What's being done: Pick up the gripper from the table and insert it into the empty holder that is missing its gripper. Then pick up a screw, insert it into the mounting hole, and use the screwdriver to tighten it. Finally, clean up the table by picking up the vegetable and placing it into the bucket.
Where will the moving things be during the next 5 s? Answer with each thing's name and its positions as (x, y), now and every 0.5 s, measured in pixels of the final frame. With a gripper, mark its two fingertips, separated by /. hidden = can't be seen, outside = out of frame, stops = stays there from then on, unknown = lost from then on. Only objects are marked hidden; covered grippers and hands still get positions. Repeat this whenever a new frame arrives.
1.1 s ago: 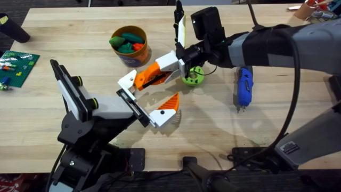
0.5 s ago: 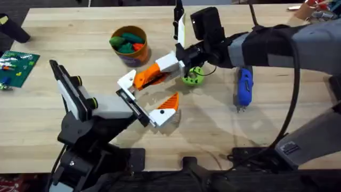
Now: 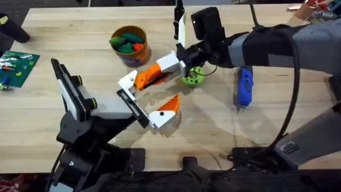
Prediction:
orange gripper finger: (147, 79) (149, 82) (149, 83) (150, 83) (152, 85) (155, 87) (157, 89) (157, 89) (154, 87) (152, 85) (152, 85)
left gripper: (158, 68)/(178, 94) (162, 72)/(181, 99) (163, 73)/(182, 101) (164, 74)/(182, 101) (167, 78)/(184, 106) (170, 81)/(186, 111) (173, 84)/(188, 115) (173, 85)/(188, 115) (171, 82)/(186, 111) (169, 79)/(185, 108) (169, 79)/(185, 108)
right gripper: (137, 87)/(141, 90) (137, 90)/(140, 92) (135, 93)/(138, 94) (135, 93)/(139, 94) (142, 90)/(146, 93) (148, 88)/(152, 92) (154, 86)/(158, 91) (157, 89)/(161, 91) (153, 88)/(158, 90) (149, 87)/(153, 89) (147, 87)/(152, 90)

